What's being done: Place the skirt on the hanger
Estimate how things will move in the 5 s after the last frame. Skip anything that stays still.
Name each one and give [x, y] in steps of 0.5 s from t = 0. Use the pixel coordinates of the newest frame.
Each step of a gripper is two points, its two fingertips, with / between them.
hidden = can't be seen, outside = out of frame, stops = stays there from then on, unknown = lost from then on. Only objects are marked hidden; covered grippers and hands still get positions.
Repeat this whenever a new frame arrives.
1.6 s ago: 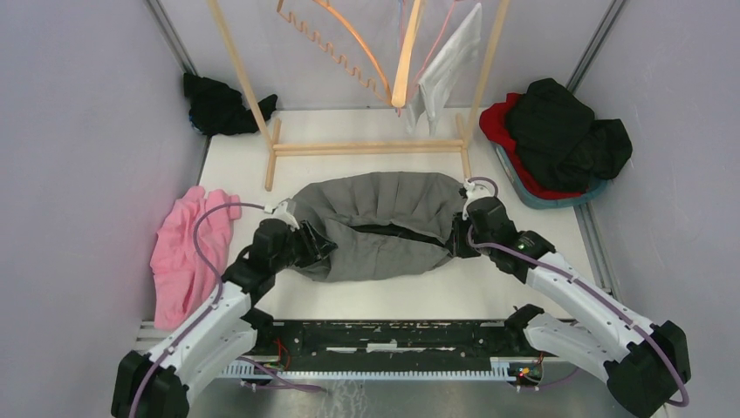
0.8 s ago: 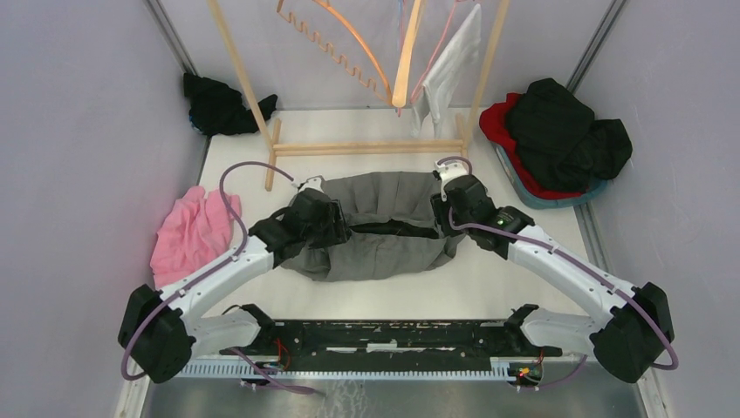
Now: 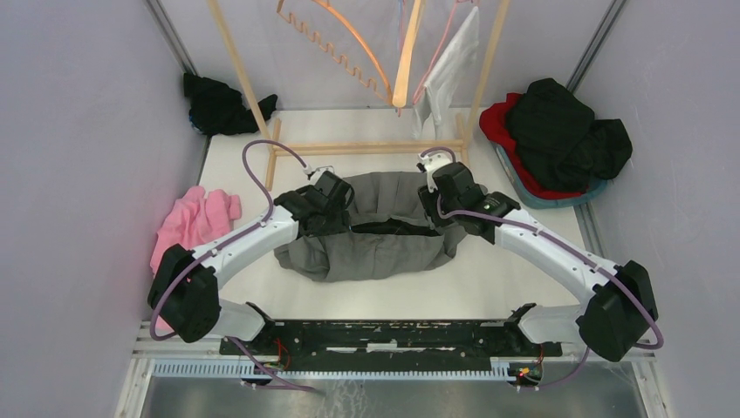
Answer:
robot's left gripper: [325, 230]/[345, 227] [317, 231]/[340, 228] [319, 228]/[337, 225] [329, 220]/[329, 220] [326, 153]/[326, 153] [313, 204]/[313, 204] [334, 265]/[335, 265] [346, 277]/[356, 277] [348, 285]/[361, 287] [340, 279]/[356, 280] [338, 281]/[358, 283]
robot's right gripper: [426, 215]/[438, 210] [422, 218]/[433, 212] [419, 218]/[430, 212] [422, 210]/[422, 210] [424, 157]/[424, 157] [425, 188]/[425, 188] [441, 250]/[443, 249] [441, 249]/[449, 246] [429, 252]/[438, 247] [428, 255]/[441, 246] [438, 256]/[453, 249]

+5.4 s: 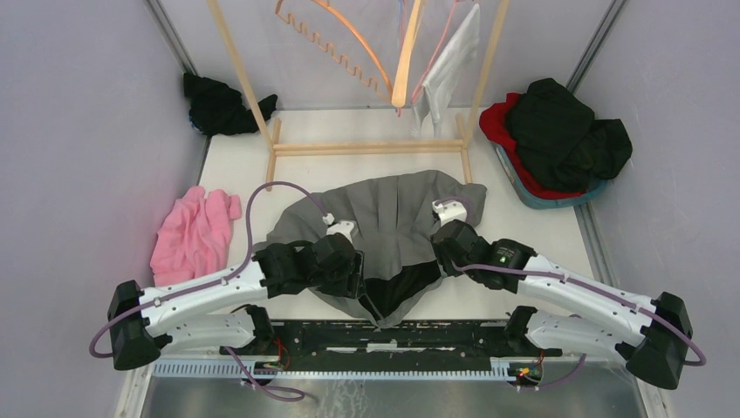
grey pleated skirt: [375, 239] [375, 239] [375, 239] [376, 237] [378, 222] [376, 174] [380, 146] [379, 169] [377, 192] [376, 211] [376, 211]
robot's left gripper: [343, 285]/[364, 289] [340, 284]/[361, 289] [340, 284]/[349, 285] [342, 283]/[342, 283] [339, 230]/[339, 230] [306, 116]/[306, 116] [312, 63]/[312, 63] [308, 113]/[308, 113] [326, 224]/[326, 224] [327, 239]/[335, 238] [327, 204]/[349, 199]
robot's right gripper: [440, 262]/[455, 256] [441, 262]/[456, 257] [441, 260]/[455, 255] [448, 260]/[449, 260] [443, 219]/[443, 219] [454, 121]/[454, 121] [444, 79]/[444, 79] [448, 122]/[448, 122] [435, 235]/[435, 235] [439, 249]/[450, 248] [432, 245]/[444, 243]

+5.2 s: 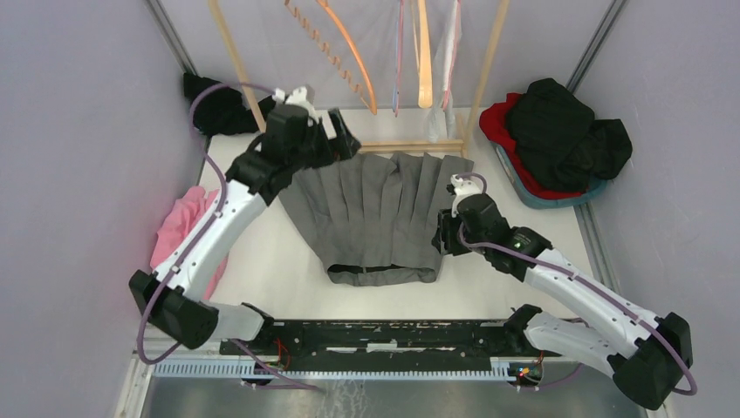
orange hanger with wavy bar: [338, 47] [342, 47] [338, 47] [319, 48] [309, 51] [303, 90] [304, 165] [318, 222] [342, 232] [361, 237] [369, 231]
robot's left gripper: [328, 154]/[358, 146] [345, 61]/[377, 49] [347, 60]/[367, 51] [327, 50]/[329, 49] [328, 51]/[330, 50] [319, 94]/[321, 94] [312, 174]/[314, 174] [330, 225]/[332, 225] [365, 255]/[367, 256] [374, 255]/[376, 256] [381, 253]/[383, 254]
robot's right gripper: [432, 242]/[444, 239] [435, 241]/[446, 238] [436, 242]/[447, 239] [433, 243]/[444, 240] [426, 243]/[438, 240] [427, 237]/[439, 234] [423, 239]/[434, 235] [410, 238]/[421, 238] [398, 227]/[405, 230] [390, 225]/[396, 230] [383, 229]/[391, 234]

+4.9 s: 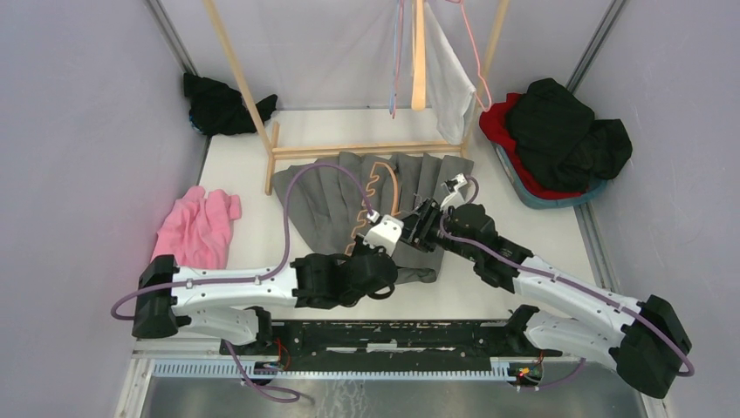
orange hanger with wavy bar: [369, 232] [371, 223] [391, 251] [412, 285] [433, 310] [447, 294] [455, 286] [463, 283] stops
robot's left gripper: [379, 252]/[381, 253] [389, 254]/[391, 255] [386, 250]/[405, 260] [350, 242]/[377, 253] [339, 250]/[364, 256] [341, 261]/[366, 271] [357, 253]/[380, 267] [372, 258]/[394, 273] [378, 255]/[398, 268] [384, 255]/[398, 263] [387, 258]/[400, 266]
robot's right gripper: [385, 228]/[392, 233] [380, 234]/[381, 234] [394, 235]/[396, 236] [427, 268]/[428, 269] [444, 316]/[445, 317] [461, 296]/[462, 297] [467, 293]/[469, 294] [476, 293]/[477, 293] stops

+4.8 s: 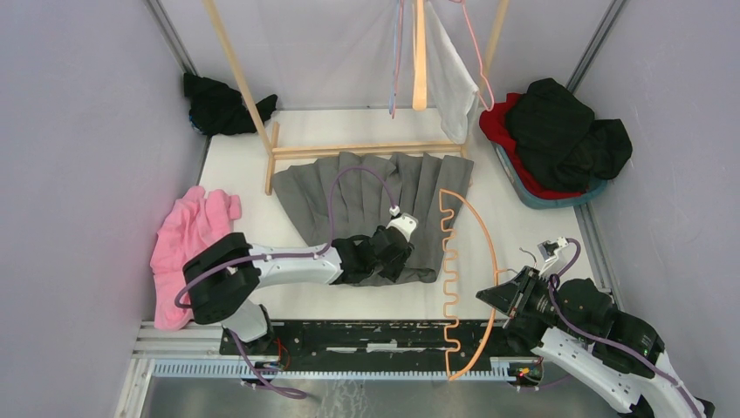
orange hanger with wavy bar: [465, 283] [465, 284] [460, 295] [447, 320] [436, 336] [418, 318] [402, 302] [406, 290] [412, 279] [417, 269] [426, 265]
robot's left gripper: [386, 256]/[402, 266] [389, 257]/[395, 260] [397, 245]/[397, 245] [396, 213]/[396, 213] [397, 209]/[397, 209] [397, 205]/[397, 205] [399, 209]/[399, 209] [403, 211]/[403, 211] [410, 212]/[410, 212] [410, 214]/[410, 214] [403, 219]/[409, 222]
robot's right gripper: [477, 294]/[478, 294] [477, 294]/[479, 294] [475, 298]/[477, 298] [462, 322]/[463, 322] [452, 331]/[453, 331] [431, 315]/[432, 316] [413, 299]/[414, 300] [415, 294]/[416, 295] [419, 284]/[420, 286] [427, 271]/[428, 272] [437, 272]/[438, 274]

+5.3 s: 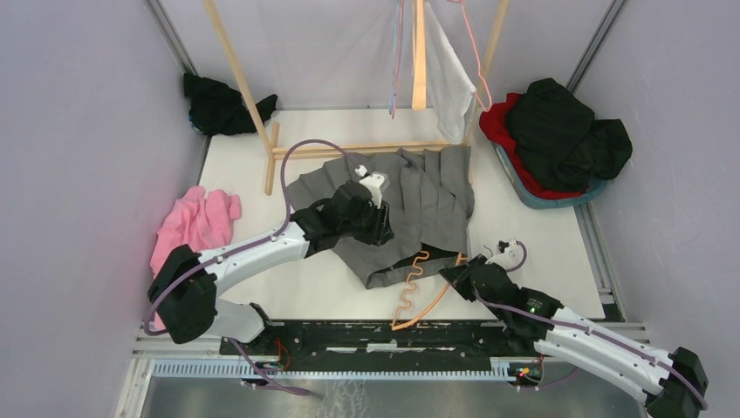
orange hanger with wavy bar: [430, 263] [430, 263] [430, 263] [430, 260] [429, 253] [428, 246] [426, 243] [423, 240] [421, 237] stops
robot's left gripper: [383, 231]/[394, 235] [359, 273]/[376, 279] [357, 270]/[372, 276] [369, 270]/[369, 270] [364, 272]/[364, 272] [365, 277]/[365, 277] [367, 281]/[367, 281] [372, 284]/[372, 284] [375, 288]/[375, 288] [391, 287]/[391, 287] [408, 291]/[408, 291]
robot's right gripper: [441, 273]/[442, 274] [443, 272]/[444, 273] [442, 272]/[443, 273] [441, 270]/[442, 271] [432, 261]/[433, 262] [439, 253]/[440, 254] [440, 247]/[441, 248] [439, 243]/[440, 245] [438, 240]/[438, 242] [436, 235]/[437, 237] [437, 234]/[438, 235]

